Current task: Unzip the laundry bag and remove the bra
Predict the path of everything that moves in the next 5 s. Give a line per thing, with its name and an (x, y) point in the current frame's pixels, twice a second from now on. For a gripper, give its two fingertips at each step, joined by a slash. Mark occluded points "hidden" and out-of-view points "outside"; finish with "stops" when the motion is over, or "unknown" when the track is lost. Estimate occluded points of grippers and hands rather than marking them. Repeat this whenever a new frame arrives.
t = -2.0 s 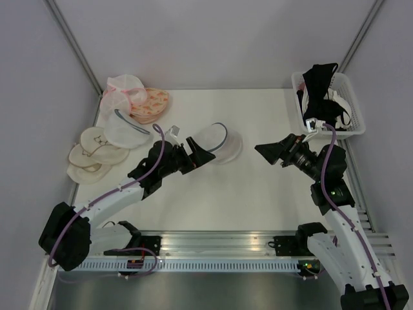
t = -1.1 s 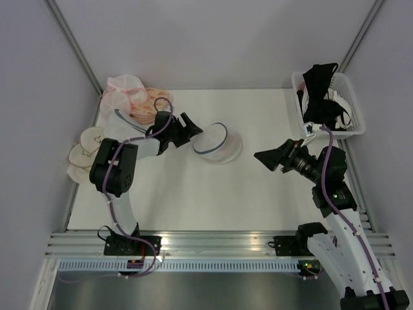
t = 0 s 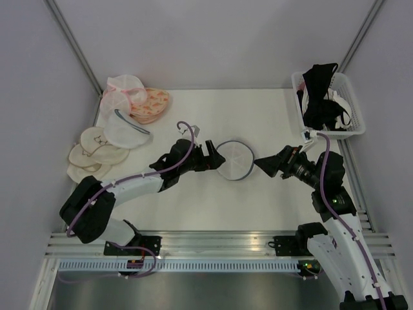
white mesh laundry bag with blue zipper: (236, 159) (236, 159) (241, 158) (231, 158) (219, 164) (216, 166) (216, 166) (216, 167) (217, 170) (218, 173) (219, 173)
robot's left gripper: (207, 161)/(224, 159) (210, 161)/(225, 159) (227, 169)/(228, 169) (222, 168)/(222, 168) (213, 160)/(213, 160) (213, 162)/(213, 162) (212, 161)/(212, 161) (212, 161)/(212, 161) (212, 166)/(212, 166) stops
robot's right gripper: (256, 160)/(267, 159) (256, 163)/(268, 162) (256, 164)/(268, 163) (256, 164)/(268, 164) (247, 167)/(257, 168) (227, 179)/(237, 177) (219, 172)/(228, 171) (221, 168)/(221, 168) (225, 176)/(225, 176) (226, 180)/(227, 180) (227, 180)/(227, 180)

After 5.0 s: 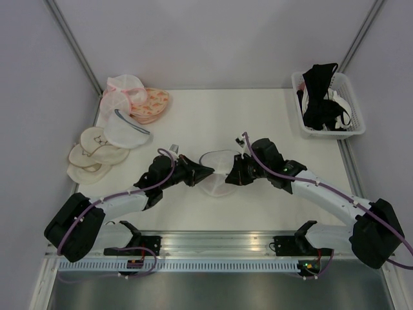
white mesh laundry bag with blue zipper: (219, 173) (225, 177) (230, 179) (225, 178) (223, 179) (220, 181) (219, 182) (219, 181) (219, 180) (220, 179) (222, 175)
robot's left gripper: (213, 169)/(213, 169) (208, 166)/(208, 166) (212, 173)/(215, 166) (212, 183)/(217, 168) (213, 186)/(220, 171) (219, 172)/(219, 172) (220, 172)/(220, 172) (219, 172)/(219, 172) (219, 171)/(219, 171) (219, 171)/(219, 171) (219, 165)/(219, 165)
robot's right gripper: (227, 180)/(228, 180) (243, 190)/(244, 190) (245, 190)/(246, 190) (231, 186)/(231, 186) (228, 190)/(228, 189) (229, 195)/(230, 195) (234, 192)/(235, 191) (233, 196)/(239, 194) (227, 190)/(231, 188) (234, 186)/(234, 186) (247, 184)/(247, 184)

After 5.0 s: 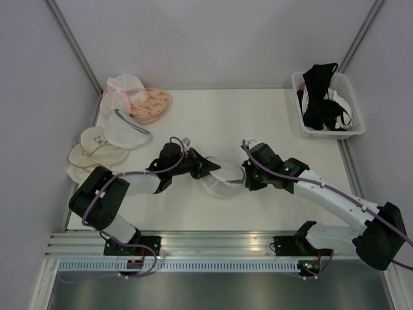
white mesh laundry bag with blue zipper: (222, 177) (220, 131) (218, 152) (218, 159) (218, 162) (217, 162) (217, 161) (219, 164) (215, 170) (216, 172) (216, 175)
robot's left gripper: (219, 166)/(219, 166) (221, 126)/(221, 126) (217, 154)/(217, 154) (215, 161)/(215, 161) (214, 164)/(214, 164) (213, 165)/(213, 165) (213, 165)/(214, 162) (207, 171)/(213, 161) (194, 193)/(205, 182) (197, 194)/(208, 182) (205, 190)/(214, 175)
robot's right gripper: (247, 185)/(247, 185) (252, 179)/(252, 179) (235, 175)/(247, 172) (225, 183)/(232, 180) (227, 184)/(235, 182) (225, 181)/(229, 180) (231, 181)/(231, 181) (232, 185)/(232, 185) (230, 184)/(230, 184) (228, 186)/(228, 186) (224, 193)/(224, 193)

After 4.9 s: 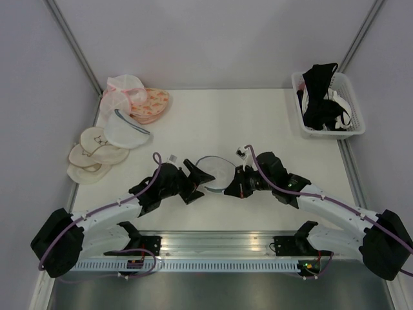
white mesh laundry bag with blue zipper: (216, 174) (219, 176) (219, 179) (229, 160) (229, 154) (227, 157) (225, 155) (223, 154) (223, 154) (229, 153) (230, 156)
robot's left gripper: (204, 192)/(214, 177) (215, 179)/(217, 175) (214, 175)/(214, 175) (228, 151)/(231, 148) (220, 162)/(220, 162) (215, 167)/(215, 167) (213, 163)/(213, 163) (211, 163)/(211, 163) (211, 163)/(211, 163) (211, 158)/(213, 154) (209, 164)/(218, 154)
robot's right gripper: (224, 192)/(224, 192) (226, 196)/(226, 196) (238, 191)/(238, 191) (242, 189)/(242, 189) (247, 179)/(247, 179) (241, 176)/(254, 173) (232, 181)/(241, 179) (230, 177)/(238, 175) (232, 174)/(232, 174) (238, 174)/(238, 174) (236, 181)/(236, 181)

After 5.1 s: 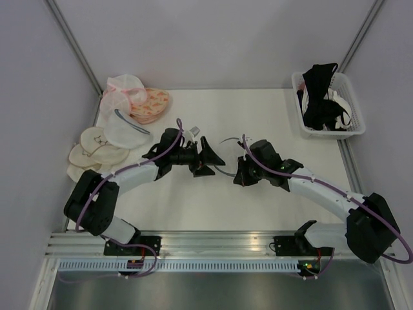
white mesh laundry bag with blue zipper: (230, 157) (230, 159) (230, 164) (230, 166) (229, 161) (228, 162) (230, 167) (233, 171) (234, 170) (237, 163) (234, 173)
robot's left gripper: (215, 172)/(224, 163) (216, 177)/(227, 166) (226, 161)/(227, 160) (220, 159)/(220, 159) (222, 148)/(223, 146) (202, 162)/(213, 153) (217, 179)/(228, 169) (227, 170)/(227, 170) (226, 168)/(226, 168) (222, 152)/(232, 145) (206, 172)/(219, 164)
robot's right gripper: (234, 181)/(234, 181) (231, 183)/(231, 183) (231, 188)/(231, 188) (239, 187)/(239, 187) (241, 183)/(241, 183) (236, 185)/(236, 185) (227, 187)/(227, 187) (229, 189)/(229, 189) (245, 186)/(245, 186) (244, 177)/(244, 177) (228, 185)/(228, 185)

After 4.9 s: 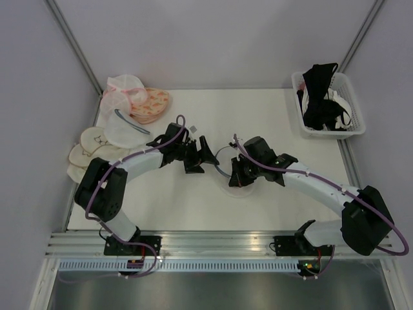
white mesh laundry bag with blue zipper: (234, 172) (230, 178) (232, 178) (229, 170) (230, 163) (230, 168) (232, 171) (231, 172) (231, 168) stops
robot's left gripper: (205, 171)/(218, 163) (216, 177)/(226, 168) (226, 170)/(226, 170) (221, 161)/(221, 161) (209, 150)/(222, 141) (212, 168)/(226, 159) (229, 169)/(234, 166) (229, 166)/(229, 166) (224, 168)/(227, 165) (213, 163)/(224, 155) (213, 146)/(225, 142)
robot's right gripper: (229, 184)/(229, 184) (223, 186)/(223, 186) (226, 187)/(226, 187) (243, 183)/(243, 183) (240, 179)/(240, 179) (227, 182)/(227, 182) (226, 183)/(226, 183) (231, 188)/(231, 188) (245, 187)/(245, 187) (254, 182)/(271, 179) (252, 168)/(270, 166)

